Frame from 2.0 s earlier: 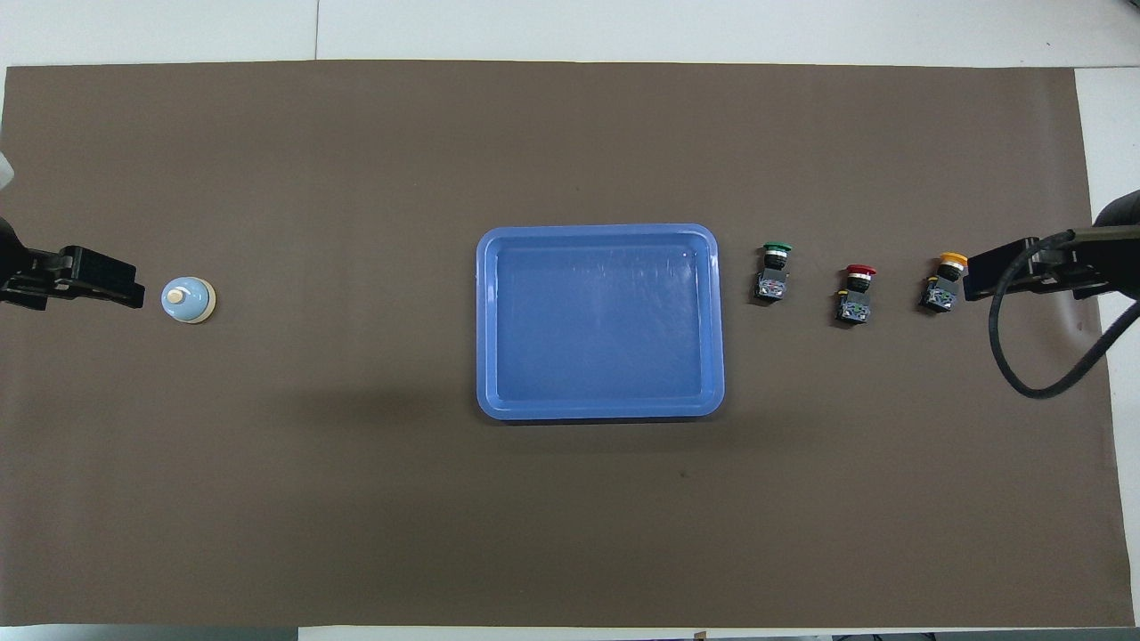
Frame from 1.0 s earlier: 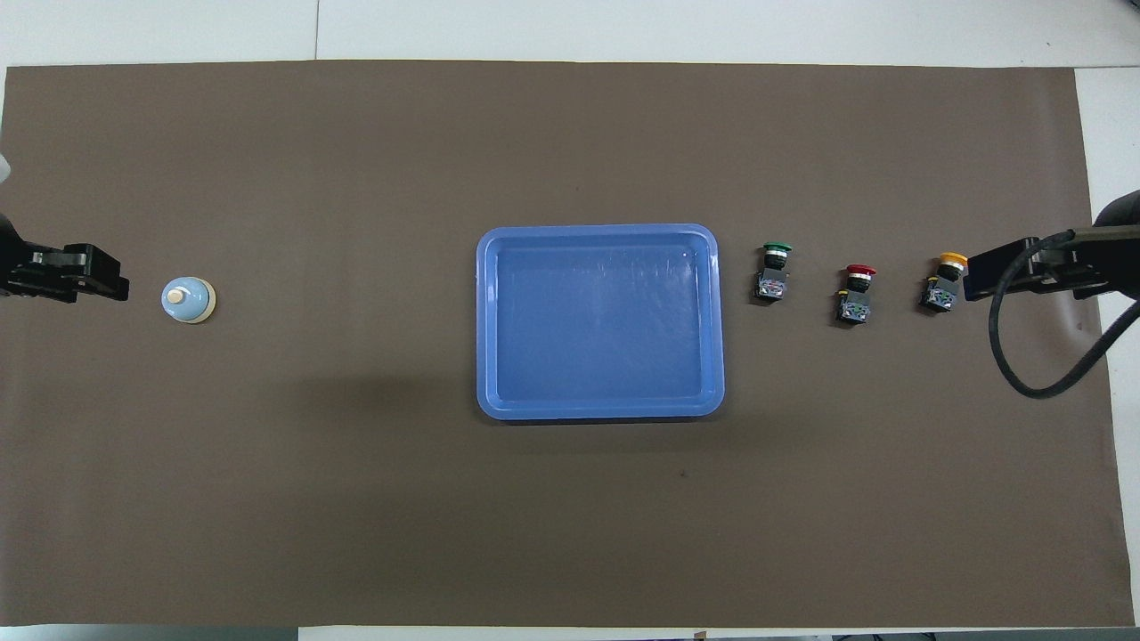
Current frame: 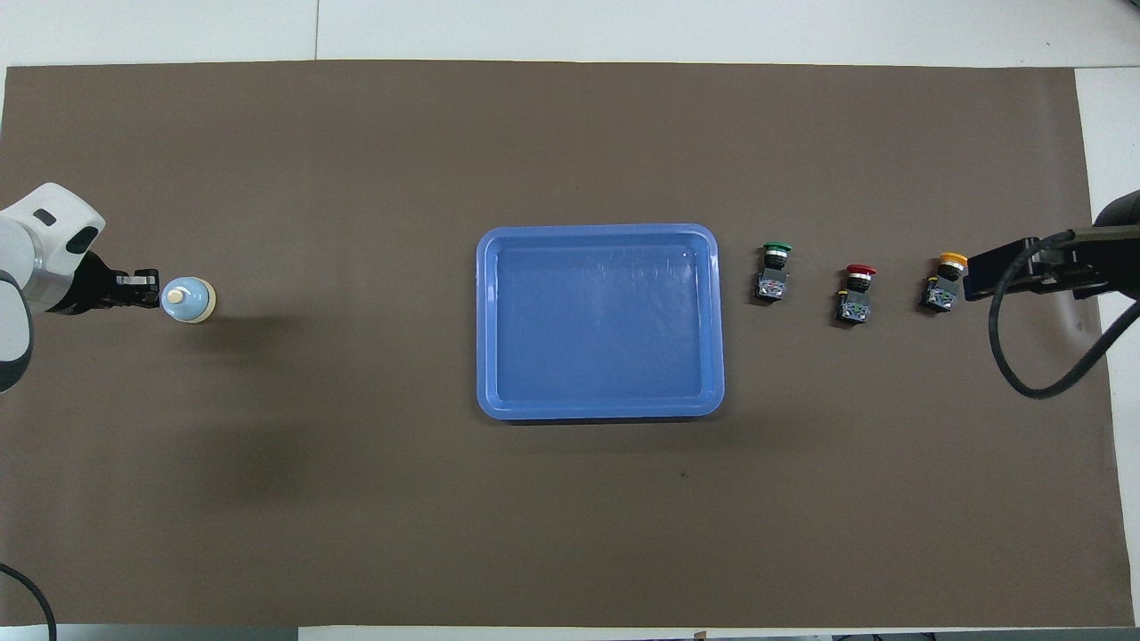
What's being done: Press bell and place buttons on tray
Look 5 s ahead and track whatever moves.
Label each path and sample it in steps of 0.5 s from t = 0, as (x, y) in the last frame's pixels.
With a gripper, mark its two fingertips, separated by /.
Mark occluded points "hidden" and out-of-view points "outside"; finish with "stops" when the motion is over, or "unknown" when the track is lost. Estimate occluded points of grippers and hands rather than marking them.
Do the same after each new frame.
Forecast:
green-capped push button: (773, 272) (773, 272) (773, 272) (773, 272) (773, 272) (773, 272) (773, 272) (773, 272) (773, 272) (770, 268) (730, 238)
robot's left gripper: (148, 296)/(147, 297) (163, 294)/(162, 294) (162, 285)/(124, 290) (119, 324)/(34, 330) (133, 326)/(48, 330) (151, 323)/(66, 324) (152, 324)/(66, 324) (144, 320)/(57, 319) (132, 319)/(42, 319) stops
robot's right gripper: (1076, 285)/(973, 287) (1076, 285)/(973, 287) (1076, 285)/(973, 287) (1076, 285)/(973, 287) (1086, 294)/(983, 296) (1001, 291)/(908, 296) (862, 287)/(789, 286) (813, 291)/(751, 286) (798, 285)/(746, 281) (784, 284)/(759, 281) (744, 256)/(714, 256)

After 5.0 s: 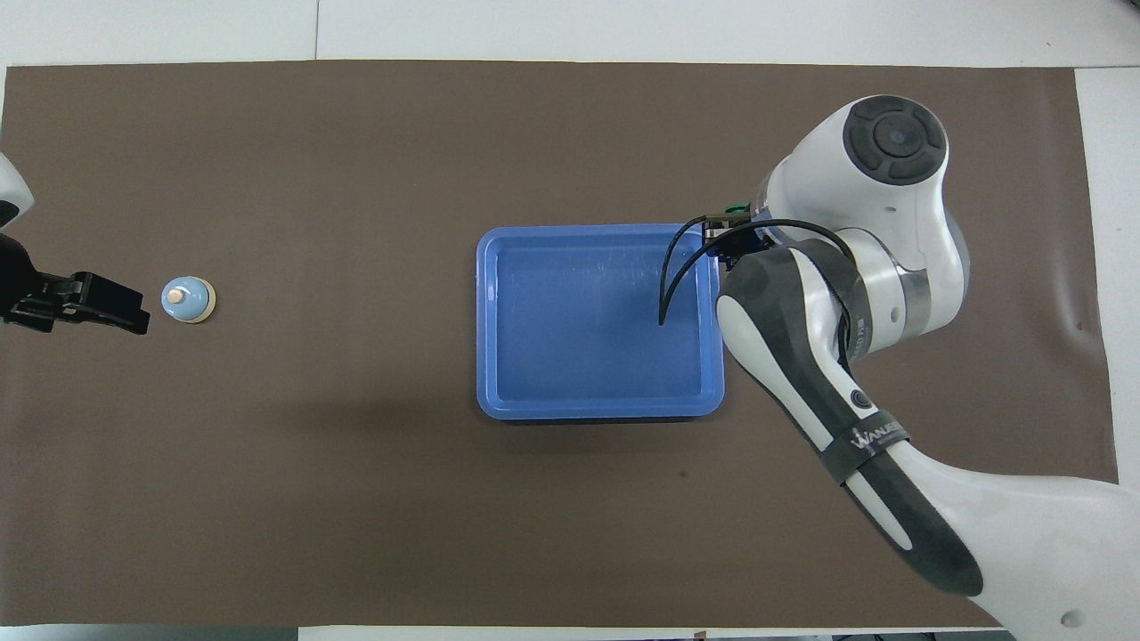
green-capped push button: (736, 235) (675, 274) hidden (661, 304) (661, 304) (661, 304) (661, 304) (661, 304) (661, 304) hidden hidden
red-capped push button: hidden (857, 296) (857, 296) hidden (857, 296) (857, 296) (859, 296) (832, 290) (750, 273) hidden hidden
robot's right gripper: (751, 254)/(722, 254) (684, 286)/(656, 285) (672, 316)/(646, 314) (714, 315)/(650, 302) (855, 270)/(786, 256) (898, 294)/(835, 277) (884, 307)/(833, 293) (864, 303)/(837, 297) (798, 265)/(767, 262) (666, 300)/(635, 300) (623, 318)/(596, 319)

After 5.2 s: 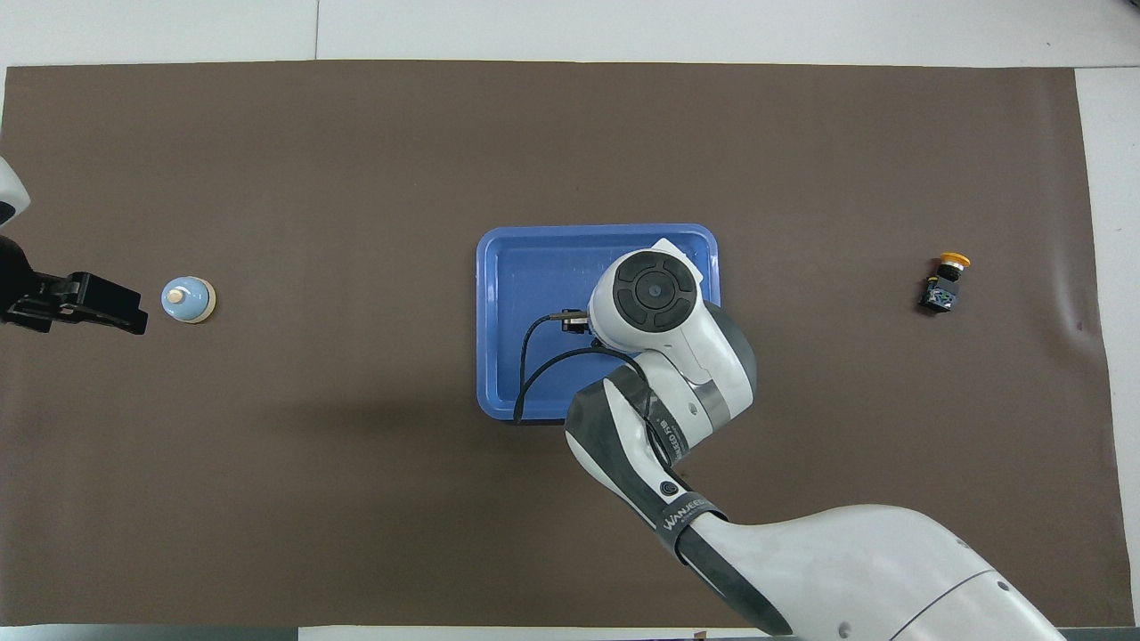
yellow-capped push button: (946, 283) (946, 283) (946, 283) hidden (946, 283) (946, 283) (942, 278) (902, 248) (859, 217) hidden hidden
robot's right gripper: (622, 326)/(595, 326) (651, 321)/(596, 314) (800, 259)/(726, 248) (966, 250)/(893, 240) (987, 295)/(921, 279) (969, 293)/(908, 278) (947, 296)/(920, 289) (940, 266)/(910, 261) (772, 246)/(739, 243) (596, 303)/(566, 298) (564, 316)/(536, 311)

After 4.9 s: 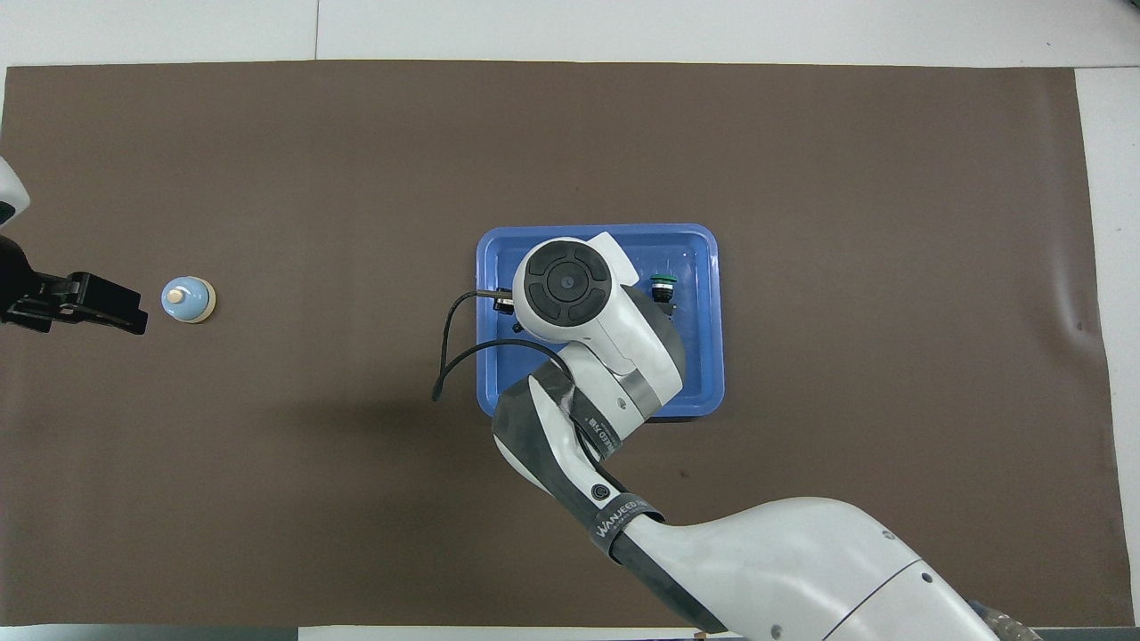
robot's left gripper: (131, 321)/(42, 321) (131, 321)/(42, 321) (131, 321)/(42, 321) (131, 321)/(42, 321) (131, 321)/(42, 321) (131, 321)/(42, 321) (131, 321)/(42, 321) (131, 321)/(42, 321) (131, 321)/(42, 321) (131, 321)/(42, 321) (99, 309)/(61, 311)
robot's right gripper: (562, 316)/(534, 311) (560, 331)/(534, 325) (596, 329)/(535, 311) (757, 270)/(684, 260) (919, 263)/(837, 267) (1023, 302)/(926, 309) (1035, 294)/(935, 301) stops

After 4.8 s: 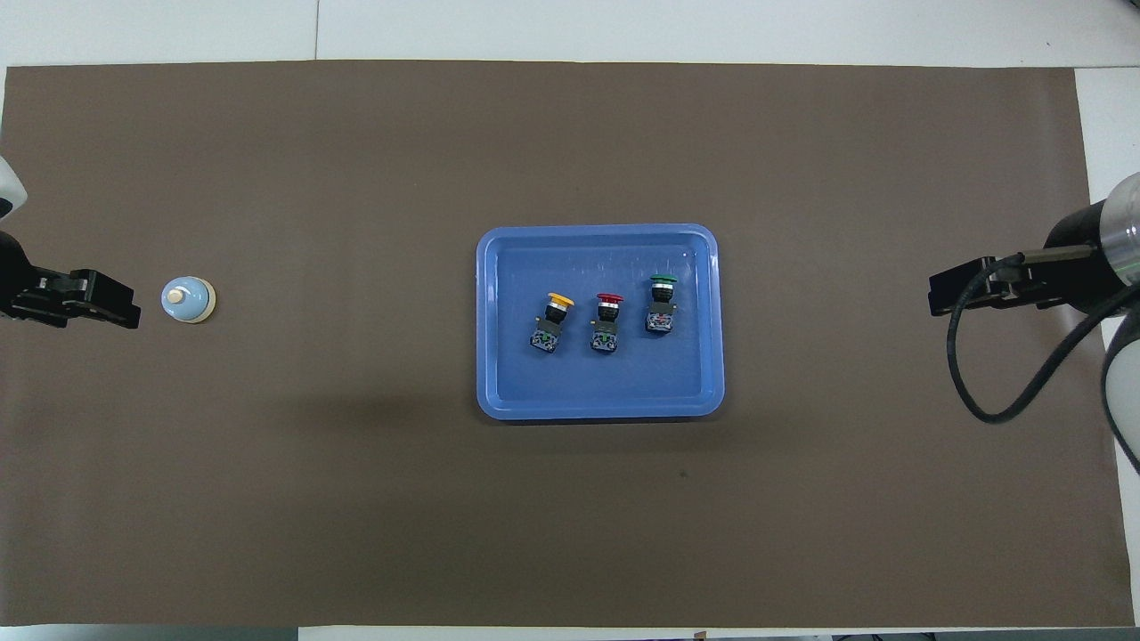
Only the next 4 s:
robot's left gripper: (127, 316)/(53, 316) (75, 307)/(74, 307) (134, 285)/(133, 285) (164, 288)/(164, 288) (169, 290)/(153, 292) (160, 292)/(80, 294) (135, 327)/(51, 330) (121, 303)/(34, 306) (121, 291)/(34, 294)

